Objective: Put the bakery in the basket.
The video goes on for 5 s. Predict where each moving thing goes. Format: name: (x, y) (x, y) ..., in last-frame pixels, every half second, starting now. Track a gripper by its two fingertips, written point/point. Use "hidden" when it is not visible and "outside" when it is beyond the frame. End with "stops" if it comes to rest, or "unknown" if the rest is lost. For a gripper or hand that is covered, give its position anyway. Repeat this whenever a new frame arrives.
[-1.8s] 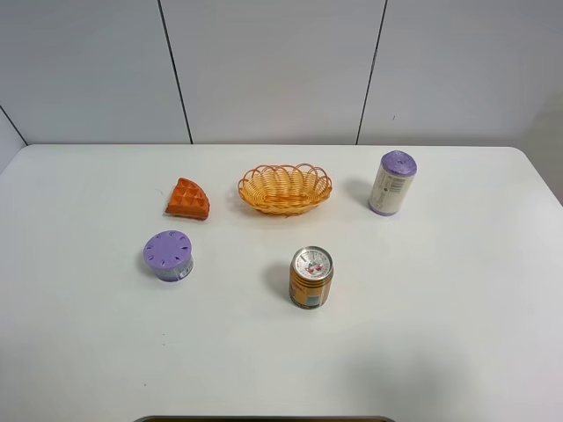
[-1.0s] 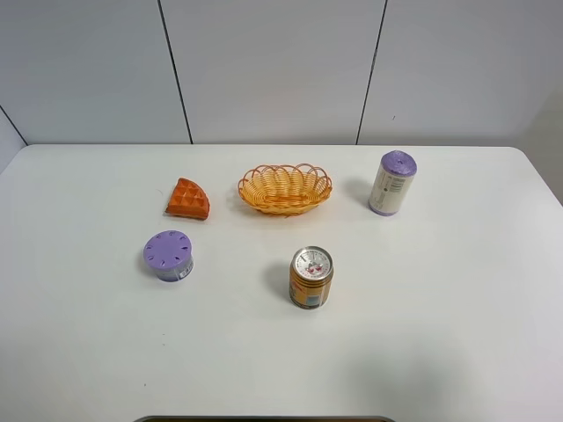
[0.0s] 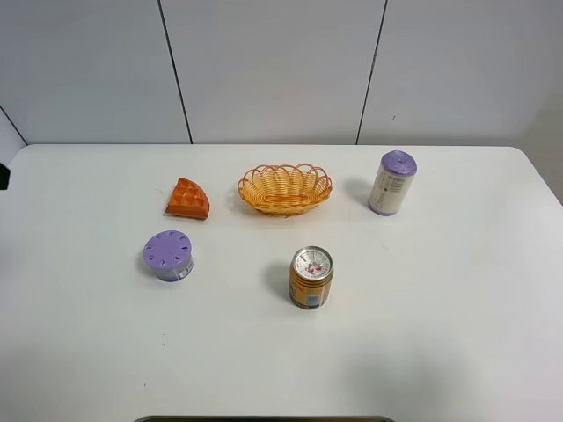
black robot gripper: (0, 189)/(6, 189) (36, 155)/(103, 157) (108, 147)/(166, 158) (145, 152)/(199, 165) (156, 170)/(208, 180) (159, 188)/(210, 196) (161, 195)/(212, 203) (162, 193)/(212, 201) (163, 199)/(213, 206) (165, 207)/(213, 214) (168, 207)/(211, 215)

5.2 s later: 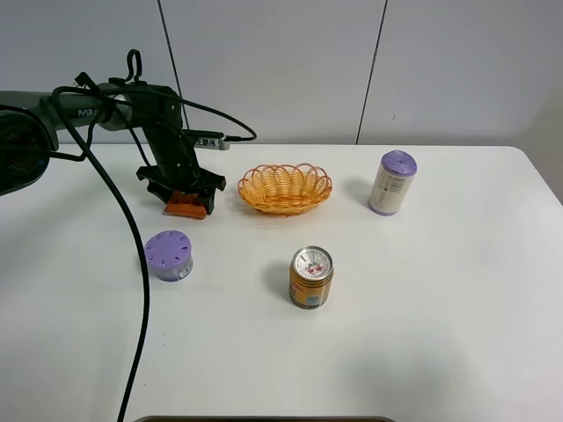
orange-brown waffle wedge: (186, 200) (186, 200) (185, 192) (180, 172) (206, 161) (241, 153) (264, 160) (270, 168) (273, 178) (275, 184) (275, 184)
black robot gripper: (169, 207)/(209, 215) (169, 207)/(209, 215) (168, 200)/(209, 207) (162, 180)/(205, 186) (189, 168)/(231, 174) (223, 160)/(265, 166) (246, 166)/(288, 171) (252, 176)/(293, 179) (252, 179)/(300, 180) (247, 167)/(301, 167) (204, 145)/(261, 147)

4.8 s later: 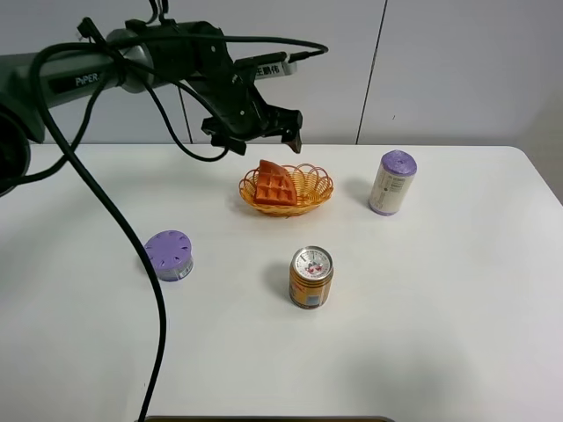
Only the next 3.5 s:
black robot gripper: (242, 155)/(297, 153) (163, 134)/(221, 140) (85, 113)/(149, 120) (3, 180)/(78, 186) (0, 268)/(12, 271) outside outside outside

